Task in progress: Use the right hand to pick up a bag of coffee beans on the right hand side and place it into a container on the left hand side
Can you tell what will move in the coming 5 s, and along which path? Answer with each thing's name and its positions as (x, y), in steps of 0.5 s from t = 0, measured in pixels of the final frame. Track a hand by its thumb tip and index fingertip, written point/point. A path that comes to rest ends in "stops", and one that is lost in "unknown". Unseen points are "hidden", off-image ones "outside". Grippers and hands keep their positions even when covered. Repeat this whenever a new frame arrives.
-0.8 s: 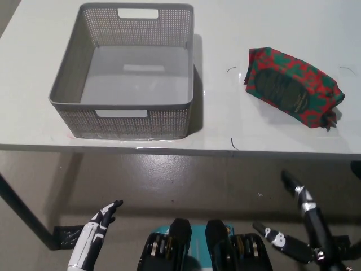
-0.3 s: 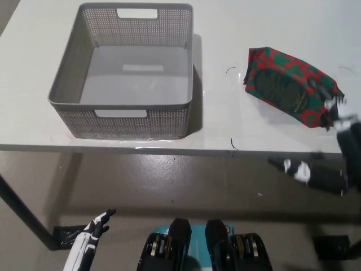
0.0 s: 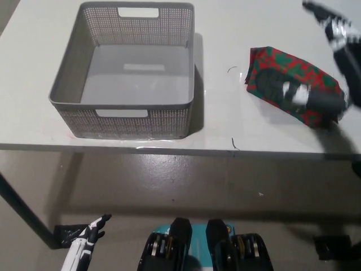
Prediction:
red and green coffee bag: (295, 86) (295, 86) (295, 86) (295, 86) (295, 86) (295, 86) (295, 86) (294, 87) (290, 85) (287, 80) (279, 75)
left hand: (103, 222)/(111, 215) (99, 224)/(107, 217) (98, 224)/(105, 217) (97, 223)/(105, 216) (97, 222)/(104, 215) (97, 221)/(105, 215) (96, 220)/(104, 214) stops
right hand: (267, 84)/(303, 3) (269, 9)/(298, 0) (263, 18)/(279, 0) (263, 42)/(274, 15) (266, 62)/(273, 27) (279, 65)/(286, 31) (280, 77)/(287, 45) (281, 95)/(290, 63) (279, 92)/(287, 64) (278, 86)/(287, 54) (273, 80)/(283, 43)

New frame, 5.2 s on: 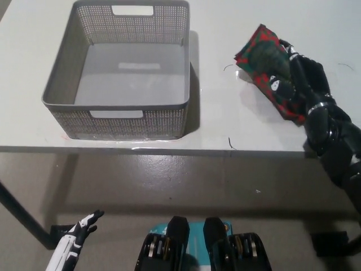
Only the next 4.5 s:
red and green coffee bag: (275, 73) (253, 15) (204, 0) (145, 26) (128, 67) (124, 72) stops
left hand: (96, 219)/(104, 212) (96, 219)/(104, 212) (98, 219)/(106, 212) (102, 227)/(117, 212) (110, 231)/(124, 214) (115, 233)/(129, 215) (115, 233)/(129, 215) (112, 230)/(125, 214) (109, 228)/(123, 214) (104, 225)/(119, 211)
right hand: (270, 77)/(280, 40) (249, 11)/(263, 0) (202, 0)/(217, 0) (129, 4)/(147, 0) (102, 13)/(121, 0) (105, 31)/(127, 0) (182, 46)/(221, 0) (238, 141)/(278, 74) (246, 218)/(277, 165) (245, 246)/(271, 204)

